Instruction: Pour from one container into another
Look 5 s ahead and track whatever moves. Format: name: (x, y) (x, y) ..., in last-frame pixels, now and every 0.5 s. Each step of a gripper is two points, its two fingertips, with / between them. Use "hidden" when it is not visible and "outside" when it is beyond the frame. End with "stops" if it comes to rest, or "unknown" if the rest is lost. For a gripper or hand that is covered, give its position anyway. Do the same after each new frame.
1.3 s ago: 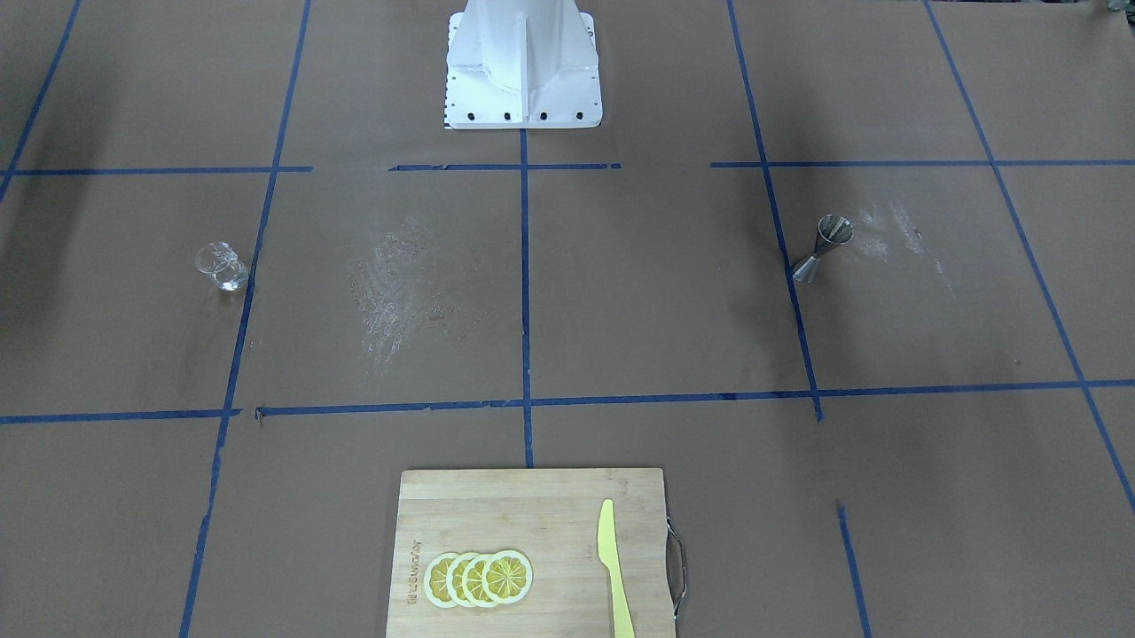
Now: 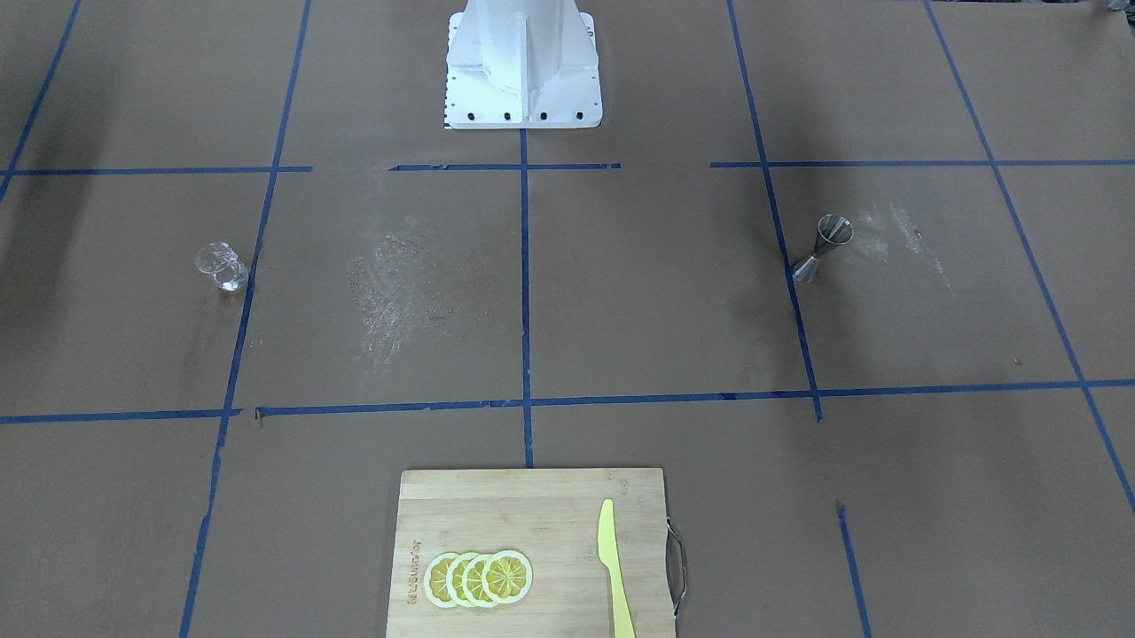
robot's left gripper: outside outside outside outside outside (1109, 261)/(1035, 222) (1015, 242)/(946, 205) (961, 234)/(893, 204) (930, 225)/(863, 208) (897, 226)/(833, 212) (875, 235)/(814, 221)

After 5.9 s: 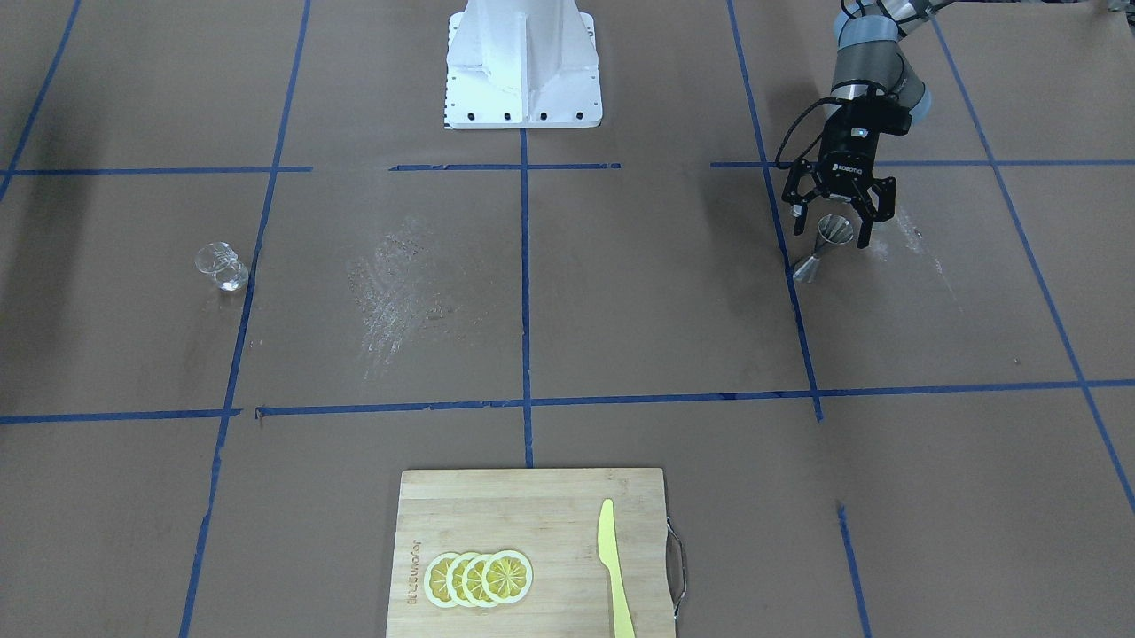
robot's left gripper: (860, 249)/(801, 236) (855, 252)/(796, 240) (833, 260)/(777, 246) (829, 261)/(774, 246) (836, 260)/(780, 245) (839, 262)/(788, 249) (836, 265)/(798, 256) (835, 266)/(800, 257) (824, 264)/(811, 260) (831, 260)/(818, 257) (843, 258)/(828, 254)

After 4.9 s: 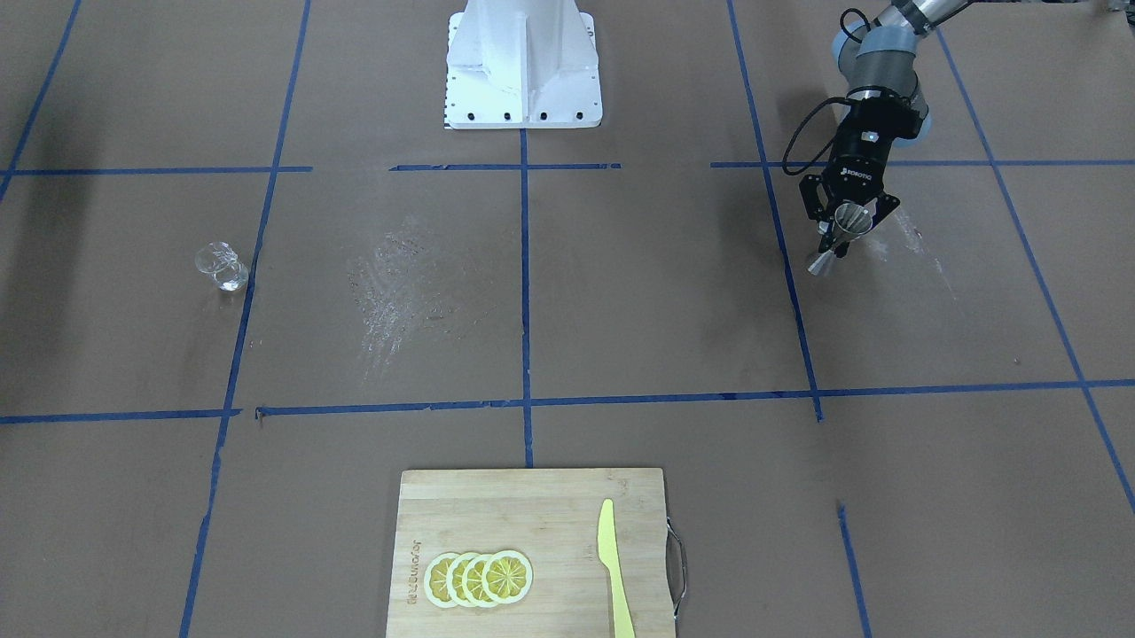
steel jigger: (839, 239) (829, 238) (794, 239) (712, 241) (657, 234) (602, 227) (554, 222) stops
robot's left gripper: (842, 257)/(827, 253) (832, 261)/(819, 254) (772, 244)/(764, 234) (700, 271)/(697, 259) (644, 282)/(642, 268) (576, 249)/(573, 236) (545, 241)/(543, 229) (541, 246)/(539, 233) stops
robot's right gripper: outside outside outside outside outside outside outside outside outside (81, 233)/(14, 236) (185, 244)/(119, 244)

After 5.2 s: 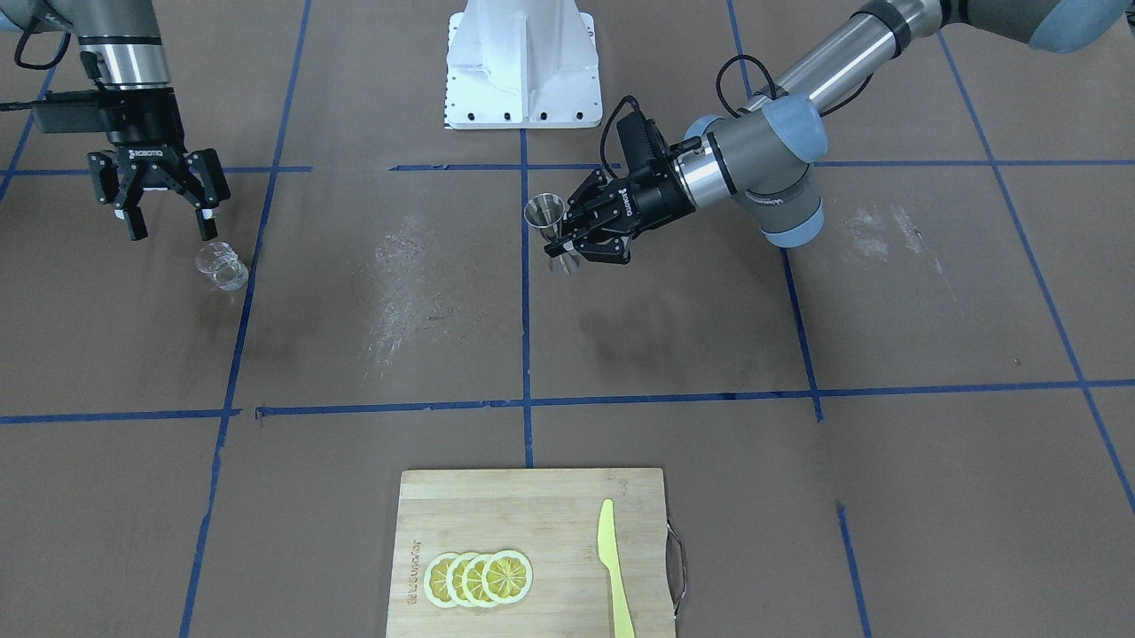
clear glass measuring cup: (222, 266) (222, 266) (222, 266) (222, 266) (222, 266) (222, 266) (222, 266) (222, 266) (225, 262) (230, 259) (246, 264)
robot's right gripper: (206, 241)/(141, 241) (226, 248)/(160, 246) (234, 251)/(169, 249) (239, 260)/(175, 258) (245, 267)/(182, 264) (255, 277)/(192, 273) (249, 282)/(192, 278) (238, 287)/(205, 285) (241, 286)/(208, 284) (247, 283)/(210, 282) (267, 283)/(229, 284)

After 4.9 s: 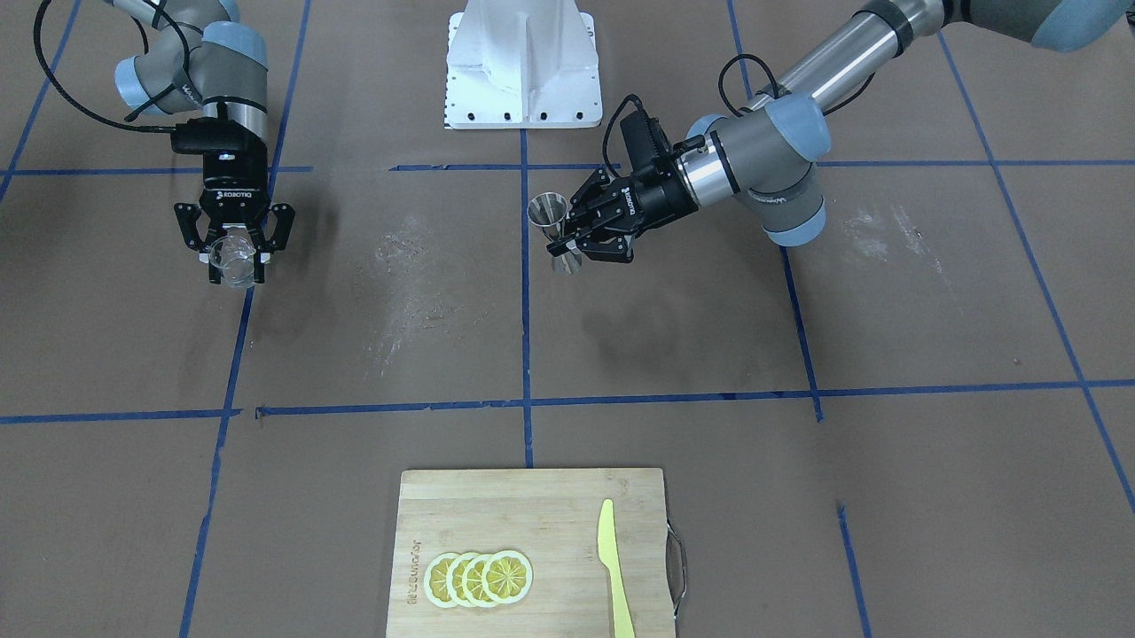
steel jigger: (557, 230) (557, 234) (557, 237) (557, 241) (555, 257) stops
clear glass measuring cup: (236, 260) (276, 276) (316, 292) (356, 307) (369, 302) (394, 283) (422, 261) (449, 239) (465, 231) (480, 224) (489, 227)
robot's left gripper: (549, 251)/(547, 239) (549, 251)/(547, 239) (549, 253)/(546, 241) (548, 259)/(546, 247) (550, 277)/(547, 265) stops
robot's right gripper: (256, 284)/(218, 284) (310, 285)/(271, 287) (346, 308)/(305, 311) (379, 332)/(336, 336) (390, 330)/(347, 333) (416, 311)/(374, 316) (442, 284)/(402, 287) (465, 268)/(426, 270) (483, 254)/(445, 254) (493, 255)/(457, 253) (501, 265)/(468, 260)

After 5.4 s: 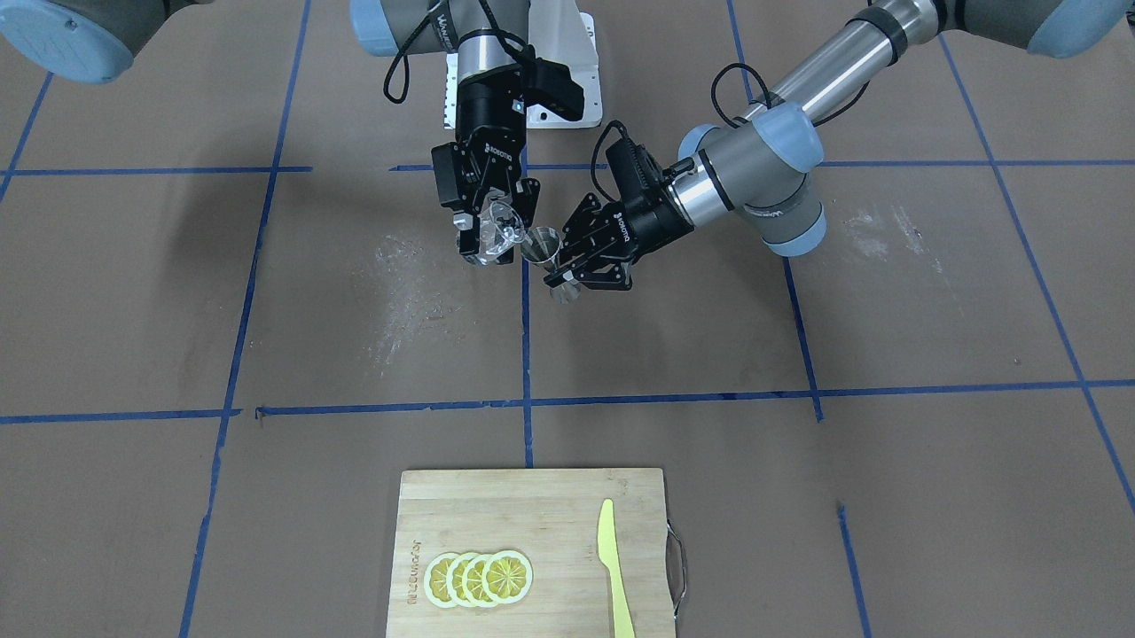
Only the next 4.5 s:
robot's right gripper: (501, 265)/(471, 257) (500, 264)/(475, 253) (498, 266)/(478, 254) (503, 256)/(485, 242) (503, 252)/(488, 237) (504, 251)/(489, 236) (503, 252)/(490, 236) (502, 252)/(491, 236) stops

